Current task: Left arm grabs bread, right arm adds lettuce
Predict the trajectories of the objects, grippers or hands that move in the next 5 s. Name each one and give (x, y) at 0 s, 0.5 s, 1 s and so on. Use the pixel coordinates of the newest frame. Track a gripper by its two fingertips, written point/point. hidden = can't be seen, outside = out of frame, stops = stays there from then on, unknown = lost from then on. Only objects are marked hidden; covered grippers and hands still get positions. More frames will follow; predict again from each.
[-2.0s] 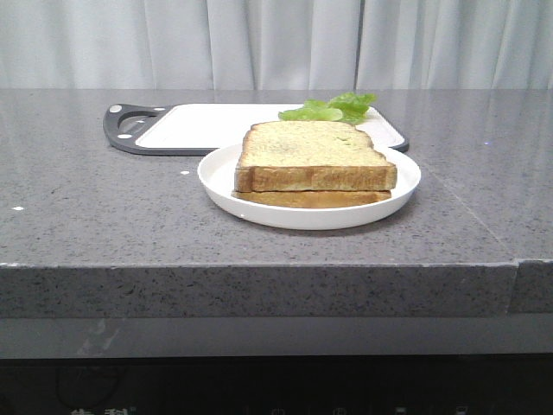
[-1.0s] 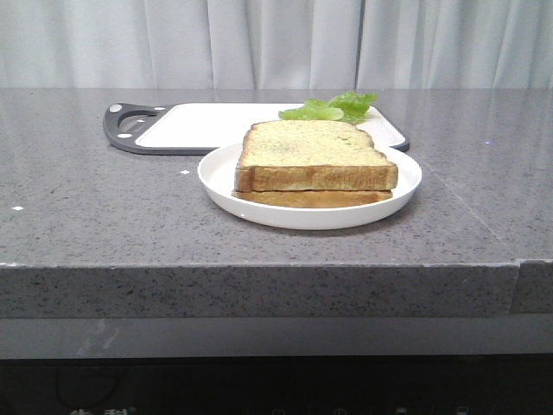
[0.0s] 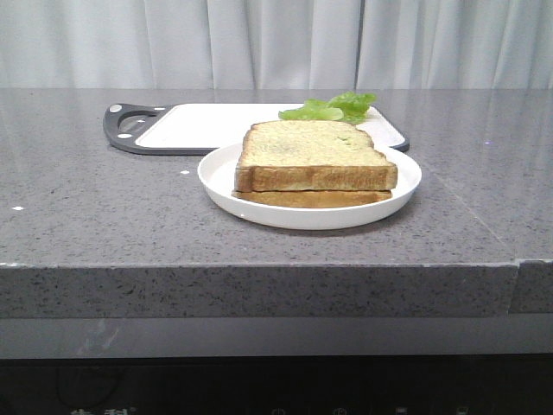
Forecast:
thick slice of bread: (313, 157) (313, 157) (313, 157) (313, 157) (312, 156) (312, 155) (293, 117) (244, 25) hidden hidden hidden
robot's left gripper: outside outside (98, 51)/(147, 22) (230, 125)/(277, 99) (251, 162)/(296, 137) (268, 155)/(279, 149) (264, 116)/(268, 114) outside outside outside outside
robot's right gripper: outside outside outside outside outside outside outside outside outside (544, 15)/outside (412, 11)/(454, 32)

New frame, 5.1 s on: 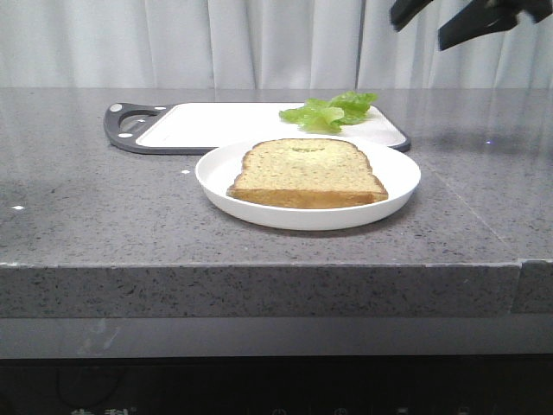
thick slice of bread: hidden hidden hidden hidden hidden hidden hidden (16, 29) (193, 19) (305, 70) (297, 118)
green lettuce leaf: (330, 112) (330, 112) (325, 108) (312, 99) (303, 103) (294, 120) (295, 147) (300, 153) (300, 153) (299, 154) (298, 158)
robot's left gripper: outside outside outside outside outside outside outside outside outside (255, 71)/(257, 67) (247, 111)/(252, 104)
robot's right gripper: (391, 24)/(430, 45) (349, 86)/(380, 104) (337, 100)/(348, 106) (338, 46)/(341, 48) outside (331, 111)/(335, 114) (329, 144)/(345, 158) (398, 85)/(434, 103) (496, 10)/(540, 24) stops

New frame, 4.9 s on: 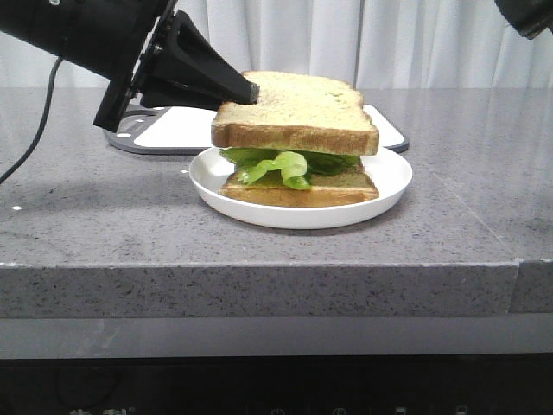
thick slice of bread: (296, 115) (299, 126) stops
robot's left gripper: (249, 108)/(251, 105) (228, 130)/(255, 95) (40, 46)/(79, 26) outside outside outside outside outside outside stops
robot's right gripper: (496, 11)/(541, 25) (500, 11)/(544, 26) outside outside outside outside outside outside outside outside outside

